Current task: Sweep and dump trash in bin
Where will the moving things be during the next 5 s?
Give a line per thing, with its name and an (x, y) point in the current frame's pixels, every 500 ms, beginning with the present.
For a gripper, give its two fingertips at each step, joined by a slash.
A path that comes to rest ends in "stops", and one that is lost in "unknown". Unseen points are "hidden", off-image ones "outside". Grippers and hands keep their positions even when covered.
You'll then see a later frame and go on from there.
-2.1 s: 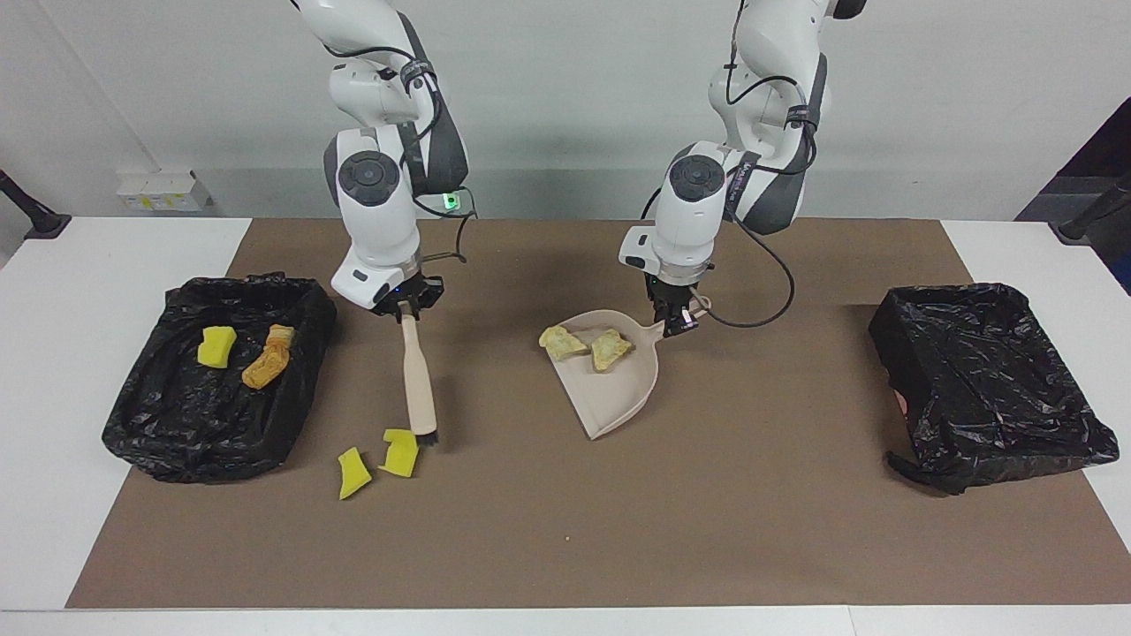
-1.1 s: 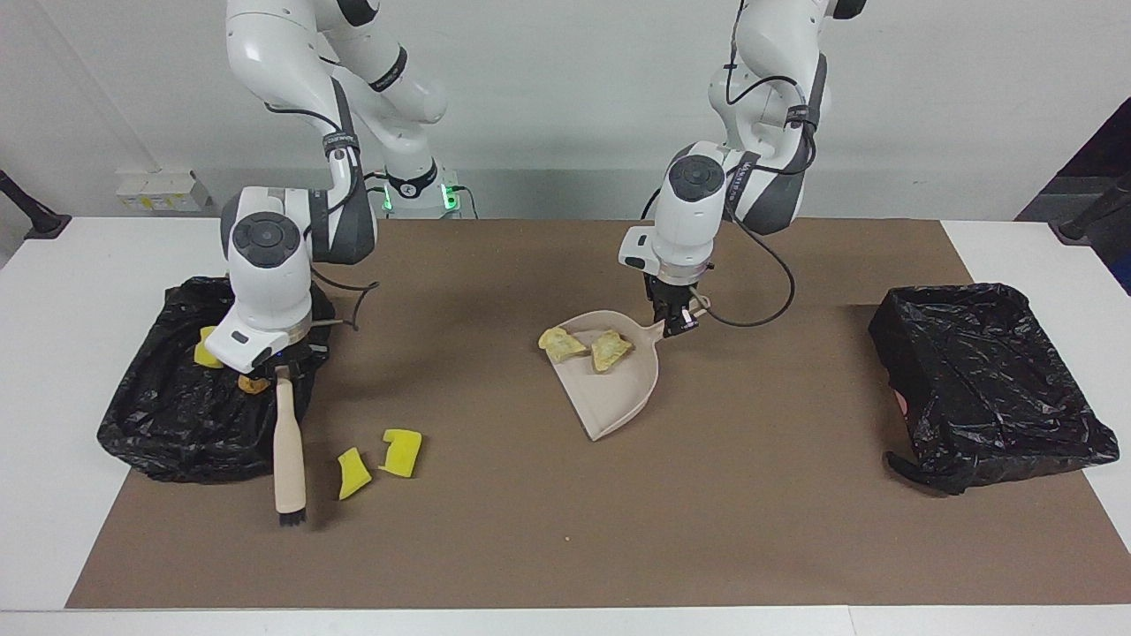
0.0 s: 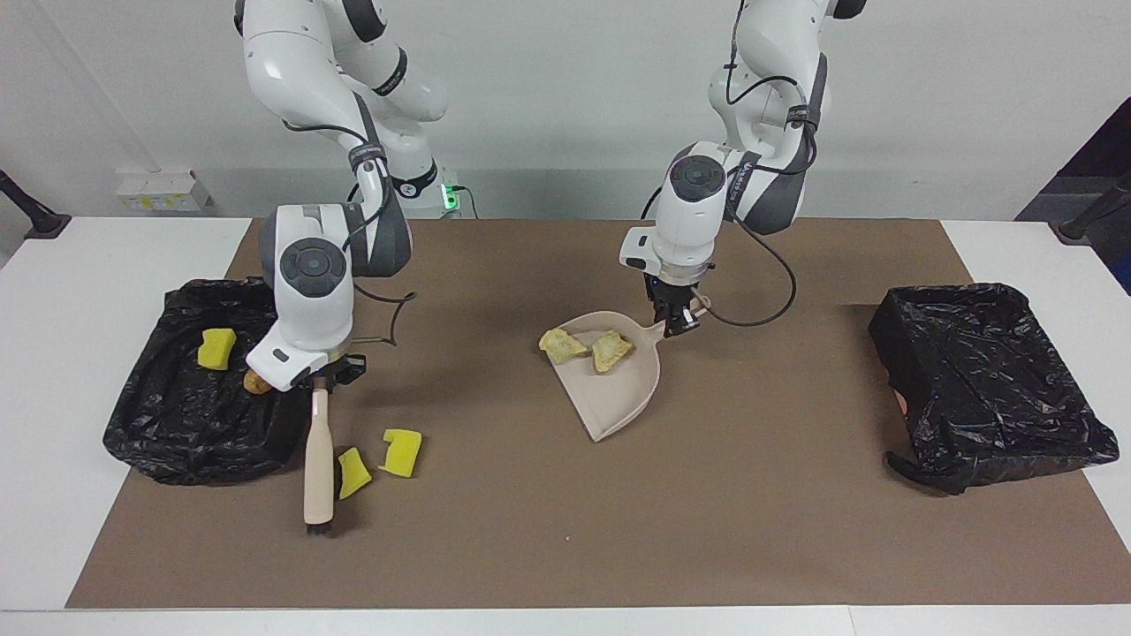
beige hand brush: (318, 461) (405, 445) (496, 411) (543, 385) (579, 362) (573, 360) (557, 364) (545, 371) (560, 382) (606, 394) (613, 392)
beige dustpan: (608, 369) (608, 369) (608, 369) (608, 369) (609, 370) (621, 379) (637, 394) (632, 396) (630, 395) (632, 395) (640, 400)
yellow sponge wedge: (353, 472) (424, 450) (515, 415) (562, 390) (597, 376) (596, 395) (594, 426) (592, 428) (601, 421) (627, 407) (636, 409)
notched yellow sponge piece: (401, 452) (443, 430) (532, 397) (575, 375) (600, 368) (603, 380) (609, 402) (606, 403) (613, 402) (633, 399) (641, 402)
pale bread piece: (564, 345) (564, 345) (564, 345) (566, 344) (576, 343) (582, 352) (592, 369) (588, 371) (592, 369) (602, 367) (612, 372)
pale bread piece: (610, 352) (610, 352) (610, 352) (611, 350) (617, 345) (621, 355) (629, 371) (627, 373) (629, 372) (636, 371) (643, 374)
robot's left gripper: (661, 324)/(669, 335) (661, 324)/(669, 336) (660, 324)/(669, 336) (661, 324)/(669, 336) (661, 325)/(670, 336) (666, 329)/(678, 339) (674, 334)/(687, 343) (668, 336)/(681, 346) (668, 336)/(680, 346) (669, 336)/(682, 346) (682, 340)/(695, 350)
robot's right gripper: (312, 390)/(328, 390) (400, 375)/(414, 374) (499, 338)/(512, 337) (551, 303)/(564, 301) (555, 299)/(568, 297) (542, 300)/(555, 297) (541, 298)/(554, 294) (512, 324)/(526, 321) (540, 350)/(553, 345) (574, 335)/(586, 330) (574, 338)/(587, 333)

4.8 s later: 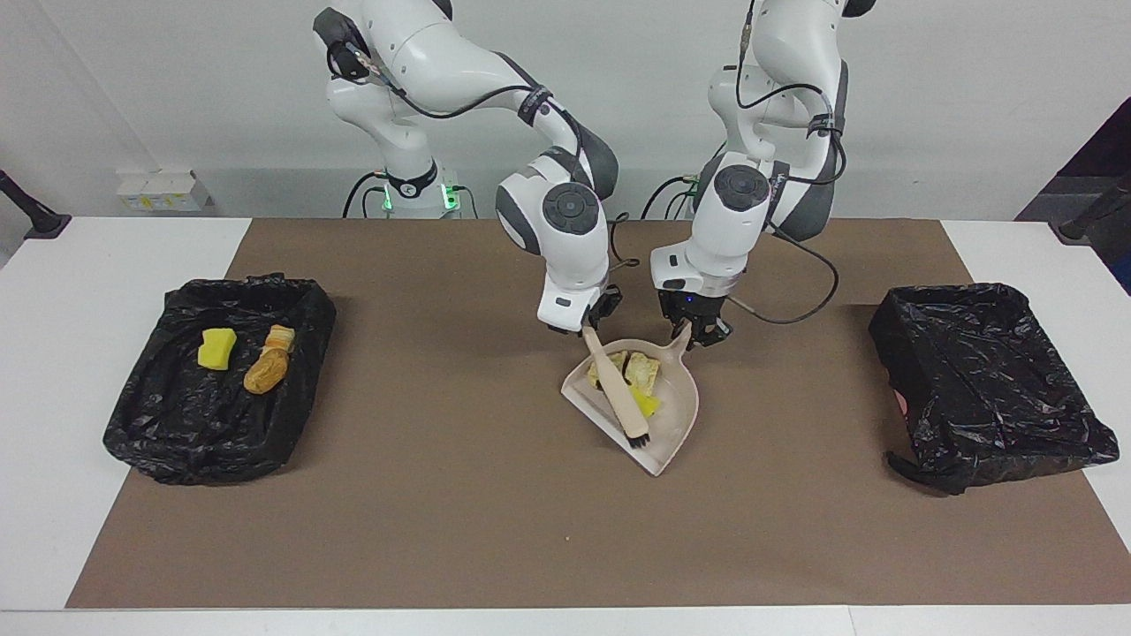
beige hand brush: (617, 389) (608, 395) (609, 393) (608, 391) (609, 388) (624, 375) (637, 348) (636, 334) (634, 332) (565, 327) (552, 314)
beige dustpan: (638, 397) (644, 405) (647, 412) (647, 407) (646, 402) (645, 400) (644, 399) (664, 407) (673, 410) (690, 412) (747, 410)
yellow sponge wedge: (638, 405) (634, 415) (636, 418) (638, 415) (639, 412) (637, 408) (634, 406) (638, 438) (644, 447) (667, 449) (727, 455)
notched yellow sponge piece: (642, 397) (640, 408) (640, 412) (640, 408) (641, 405) (647, 400) (649, 395) (651, 413) (654, 419) (675, 420) (731, 422)
pale bread piece: (608, 369) (617, 376) (619, 381) (620, 378) (619, 375) (613, 378) (608, 375) (625, 382) (632, 385) (648, 390) (697, 392)
pale bread piece: (642, 371) (645, 380) (647, 386) (648, 383) (647, 380) (648, 376) (647, 375) (662, 388) (669, 392) (688, 391) (739, 390)
robot's left gripper: (677, 339)/(690, 348) (680, 345)/(694, 354) (683, 351)/(698, 360) (684, 343)/(697, 353) (676, 332)/(703, 350) (673, 329)/(702, 349) (682, 336)/(695, 345) (701, 342)/(715, 351) (711, 343)/(726, 352) (727, 345)/(742, 353) (823, 315)/(842, 322)
robot's right gripper: (579, 334)/(591, 329) (571, 338)/(584, 333) (567, 339)/(580, 333) (562, 339)/(574, 333) (560, 336)/(572, 329) (563, 334)/(574, 326) (590, 302)/(600, 294) (576, 292)/(587, 284) (563, 295)/(575, 288) (517, 269)/(529, 264) (549, 240)/(562, 239)

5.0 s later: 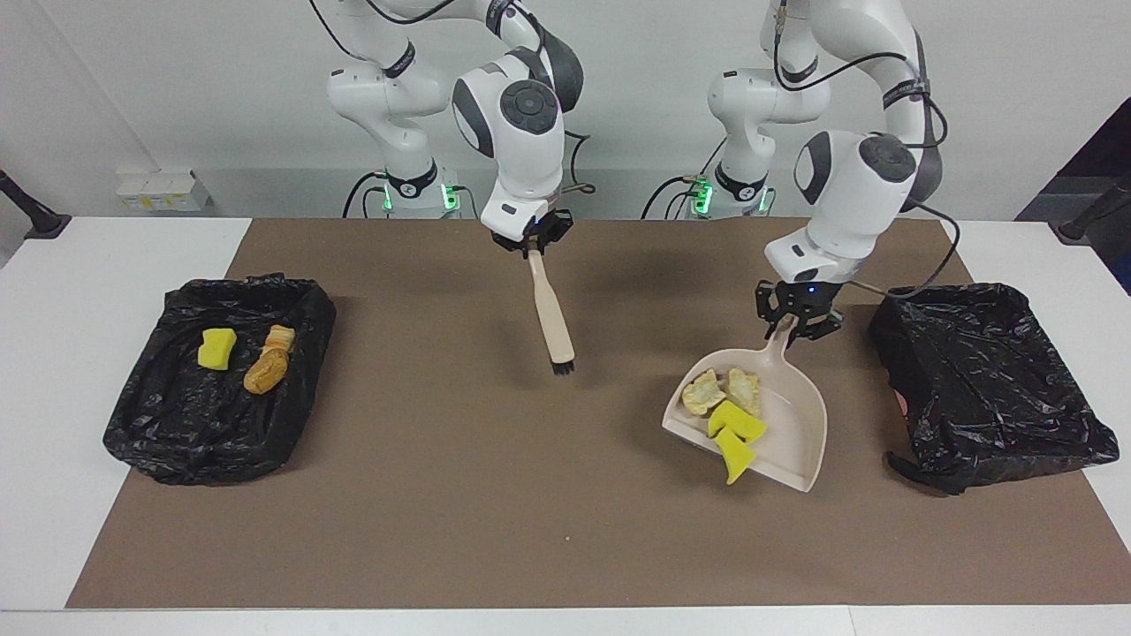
beige hand brush: (551, 313) (593, 279) (604, 280) stops
beige dustpan: (753, 410) (918, 344) (970, 326) (1020, 310) (1054, 305) (1067, 334) (1025, 381) (994, 416) (890, 431) (739, 439) (616, 448)
yellow sponge wedge: (733, 456) (896, 391) (921, 374) (877, 378) (877, 378) (877, 378) (877, 378) (877, 378) hidden (877, 378) (877, 378)
notched yellow sponge piece: (737, 422) (898, 354) (944, 334) (971, 326) (964, 340) stops
pale bread piece: (702, 392) (859, 323) (907, 306) (939, 300) (935, 307) stops
pale bread piece: (744, 390) (901, 320) (949, 305) (982, 297) (972, 308) stops
robot's left gripper: (835, 310)/(853, 317) (950, 263)/(968, 272) (1045, 249)/(1065, 258) (1088, 230)/(1107, 240) outside outside (1095, 298)/(1118, 309) (959, 330)/(984, 335) (779, 339)/(800, 339) (633, 371)/(651, 372) (595, 368)/(611, 369)
robot's right gripper: (555, 237)/(568, 237) (592, 228)/(604, 228) (598, 237)/(609, 236) (598, 238)/(609, 238) (596, 240)/(608, 240) (594, 241)/(613, 240) (575, 259)/(607, 260) (518, 260)/(566, 268) (482, 259)/(533, 267) (403, 253)/(460, 259) (330, 248)/(390, 258)

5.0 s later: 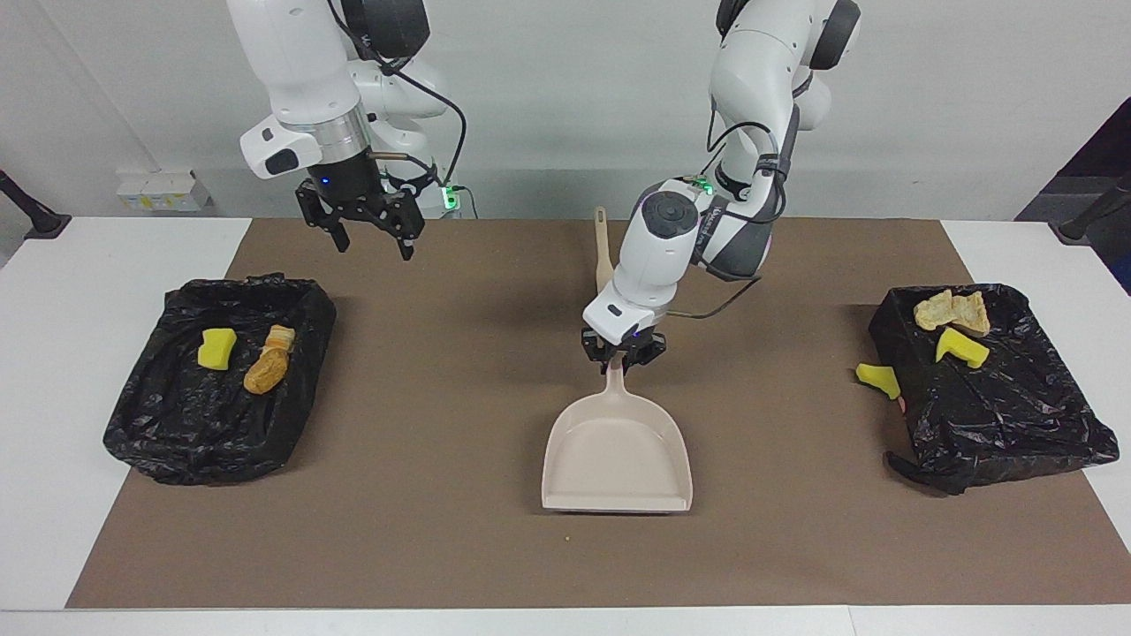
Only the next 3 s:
beige dustpan: (617, 449) (598, 435) stops
robot's left gripper: (596, 369)/(613, 370) (586, 365)/(612, 367) (653, 354)/(705, 353) (772, 310)/(828, 313) (831, 251)/(891, 255) (841, 217)/(904, 221) (841, 218)/(903, 222)
robot's right gripper: (332, 248)/(392, 258) (297, 237)/(359, 250) (295, 215)/(356, 228) (302, 205)/(361, 218) (296, 210)/(355, 223) stops

